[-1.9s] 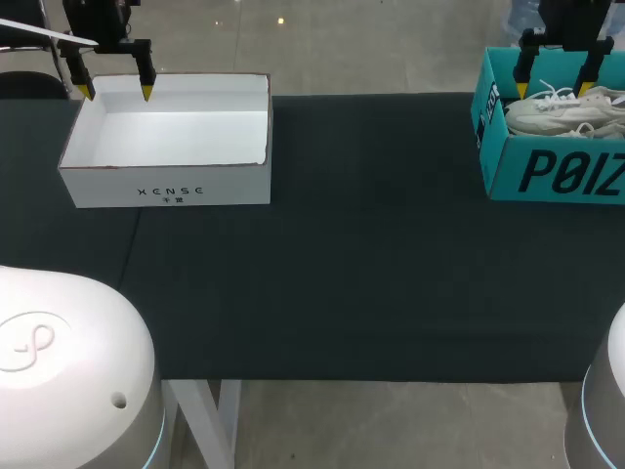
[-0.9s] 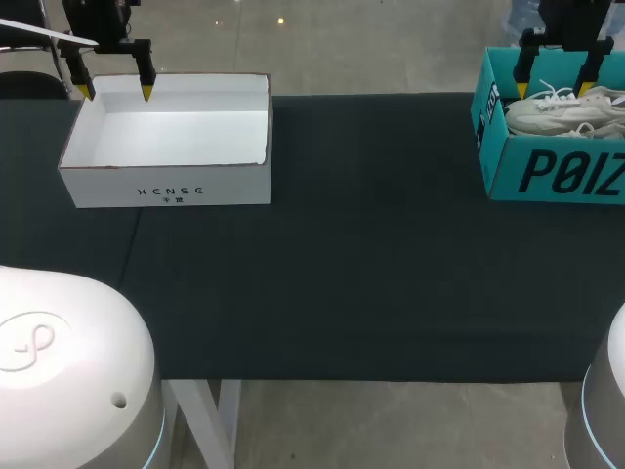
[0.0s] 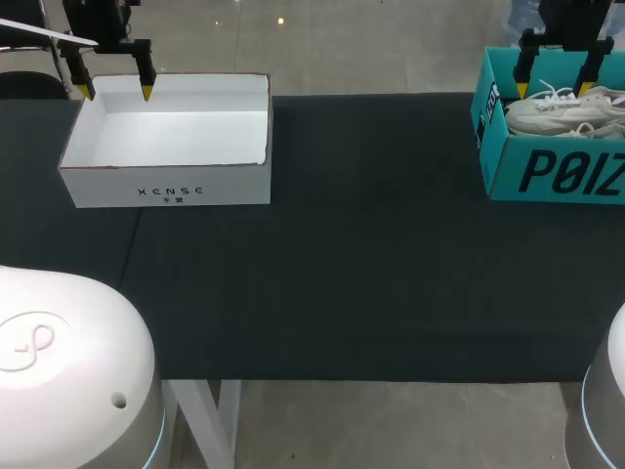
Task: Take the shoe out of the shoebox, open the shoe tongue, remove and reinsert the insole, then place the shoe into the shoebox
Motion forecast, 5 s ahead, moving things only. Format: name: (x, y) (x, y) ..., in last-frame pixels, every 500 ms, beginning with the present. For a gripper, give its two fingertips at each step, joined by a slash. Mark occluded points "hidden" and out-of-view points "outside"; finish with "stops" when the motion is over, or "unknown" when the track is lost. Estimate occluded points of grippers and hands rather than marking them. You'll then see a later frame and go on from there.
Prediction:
robot's right gripper: (523, 97)/(571, 96) (558, 87)/(609, 87) outside outside outside outside outside outside outside outside outside

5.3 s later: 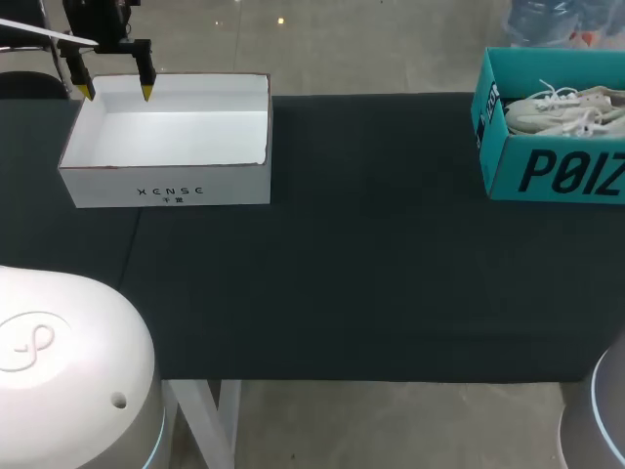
white sneaker: (595, 132) (598, 108) (602, 85) (571, 112) (532, 152) (489, 193) (443, 235) (430, 248) (417, 260) (406, 270) (406, 269)
robot's right gripper: outside outside outside outside outside (570, 176)/(575, 177) (529, 217)/(533, 219) (500, 232)/(505, 233) (490, 244)/(494, 245) (484, 251)/(494, 253) (469, 226)/(514, 231)

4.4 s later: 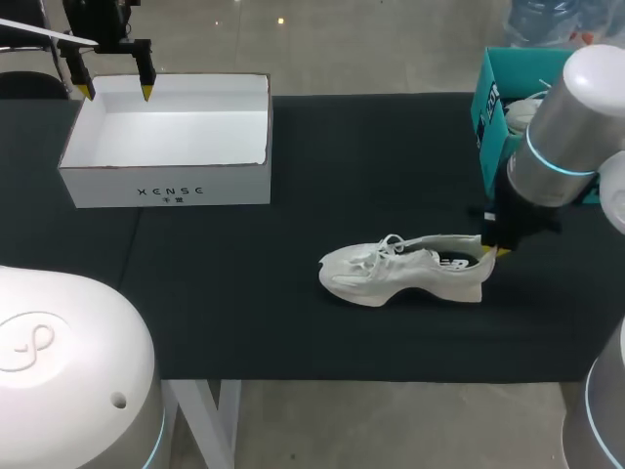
robot's right gripper: (487, 251)/(492, 252) (471, 231)/(509, 238) (496, 227)/(537, 218) (510, 241)/(534, 214) (522, 241)/(533, 206) (545, 254)/(534, 206) (552, 258)/(535, 208) (532, 257)/(516, 206) (534, 262)/(519, 218) (537, 282)/(524, 238) (519, 291)/(510, 248)

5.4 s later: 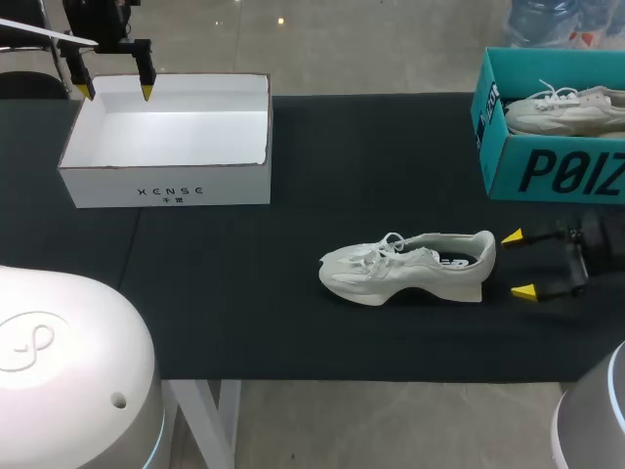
robot's left gripper: (97, 98)/(146, 98) (97, 98)/(146, 98) (97, 98)/(146, 98) (97, 98)/(146, 98) (97, 98)/(146, 98) (97, 98)/(146, 98) (136, 103)/(185, 101) (235, 156)/(285, 157) (305, 194)/(355, 200) (360, 204)/(411, 214) (390, 228)/(440, 241)
robot's right gripper: (511, 291)/(503, 249) (500, 290)/(492, 249) (484, 293)/(476, 253) (476, 297)/(469, 257) (473, 296)/(465, 258) stops

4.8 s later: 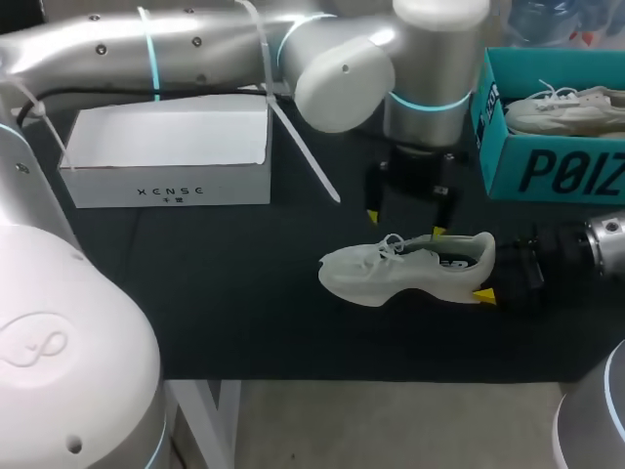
robot's left gripper: (381, 220)/(432, 232) (398, 236)/(447, 249) (403, 249)/(451, 261) (415, 253)/(443, 259) (420, 240)/(421, 240) (393, 217)/(395, 217) (364, 210)/(378, 211) (363, 223)/(408, 225) (383, 224)/(391, 224) (360, 224)/(361, 224) (351, 215)/(374, 216)

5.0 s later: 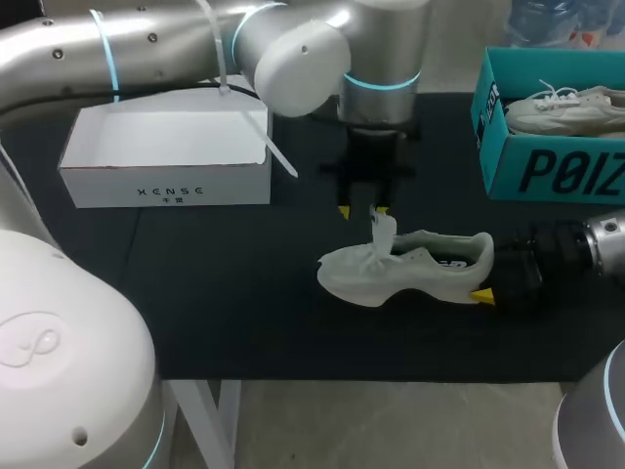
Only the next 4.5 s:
robot's left gripper: (351, 215)/(374, 216) (331, 189)/(381, 203) (304, 185)/(339, 214) (329, 179)/(341, 217) (394, 208)/(390, 220) (416, 232)/(416, 232) (431, 238)/(431, 238) (431, 254)/(431, 254) (439, 246)/(439, 246) (431, 260)/(431, 260)

